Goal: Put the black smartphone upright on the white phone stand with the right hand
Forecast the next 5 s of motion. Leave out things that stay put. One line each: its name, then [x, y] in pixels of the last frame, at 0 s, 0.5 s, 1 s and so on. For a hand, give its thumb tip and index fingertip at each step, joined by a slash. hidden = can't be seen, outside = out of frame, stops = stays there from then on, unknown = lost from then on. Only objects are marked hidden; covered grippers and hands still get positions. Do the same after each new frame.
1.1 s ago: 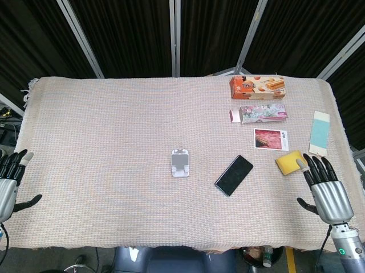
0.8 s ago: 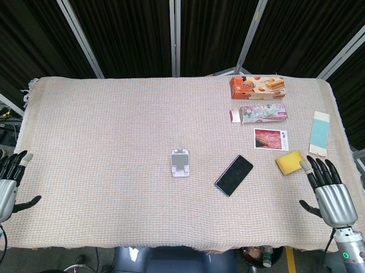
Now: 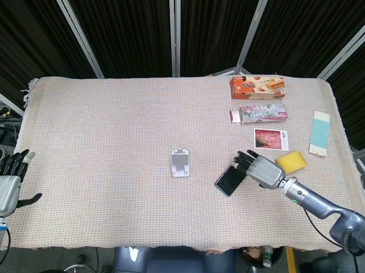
black smartphone: [234, 176] [234, 176] [234, 176] [236, 176] [235, 167] [213, 147] [189, 153] [182, 151] [185, 153] [185, 155] [181, 155]
right robot hand: [252, 177]/[232, 163] [242, 180]/[224, 170] [238, 183]/[219, 173] [240, 185]/[222, 175] [238, 176]/[221, 168] [220, 154]/[198, 155] [201, 151]/[177, 154] [193, 149]/[170, 151] [196, 151]/[174, 152] [195, 154]/[174, 154] [190, 156]/[170, 155]

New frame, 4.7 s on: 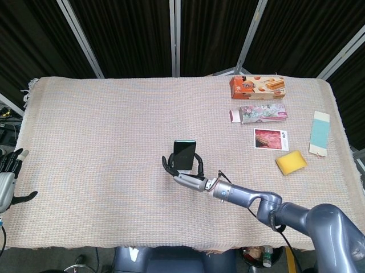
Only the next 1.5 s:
right robot hand: [194, 154]/[173, 155] [189, 158]/[169, 156] [208, 155]/[179, 155] [224, 152]/[186, 154]

